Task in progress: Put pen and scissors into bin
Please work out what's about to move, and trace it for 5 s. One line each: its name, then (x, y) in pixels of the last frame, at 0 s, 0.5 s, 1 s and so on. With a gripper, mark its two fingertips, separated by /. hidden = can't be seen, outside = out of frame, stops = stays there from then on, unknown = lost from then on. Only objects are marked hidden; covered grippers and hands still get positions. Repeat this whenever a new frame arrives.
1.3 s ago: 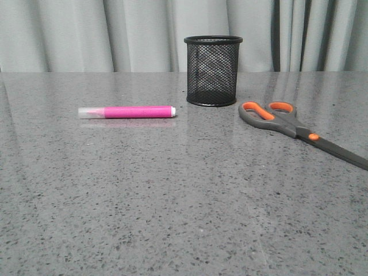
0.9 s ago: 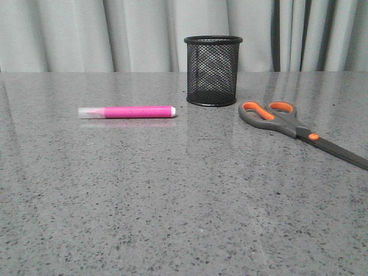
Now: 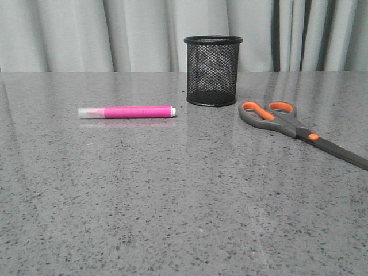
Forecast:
pink pen: (127, 112) (127, 112) (127, 112) (127, 112) (127, 112) (127, 112) (127, 112) (127, 112) (127, 113) (139, 73) (183, 8)
robot's left gripper: outside outside outside outside outside outside/(19, 0) (126, 67)/(129, 76) (138, 98)/(137, 108) (134, 110)/(132, 121) (132, 109)/(131, 111) outside

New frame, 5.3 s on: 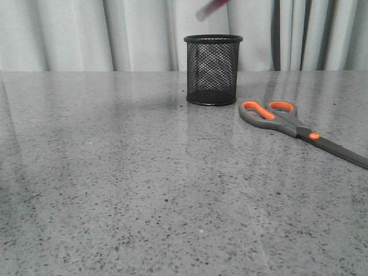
pink pen: (220, 1) (220, 29) (220, 56) (212, 61) stops
gray and orange scissors: (300, 131) (300, 131) (300, 131) (300, 131) (300, 131) (300, 131) (300, 131) (300, 131) (300, 131) (304, 91) (308, 39)
robot's left gripper: outside (238, 9)/(243, 10) (221, 17)/(237, 16) outside outside outside stops
robot's right gripper: outside outside outside outside outside (346, 88)/outside (311, 107)/(336, 100) (296, 137)/(320, 128) (291, 139)/(314, 130) (300, 135)/(310, 131) outside

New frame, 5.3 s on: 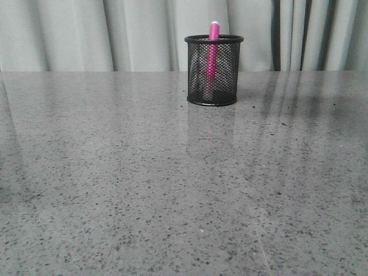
gray and orange scissors: hidden hidden (212, 18) (203, 40) (201, 44) stops
robot's right gripper: outside outside (207, 17)/(218, 17) (200, 24)/(219, 22) outside outside outside stops

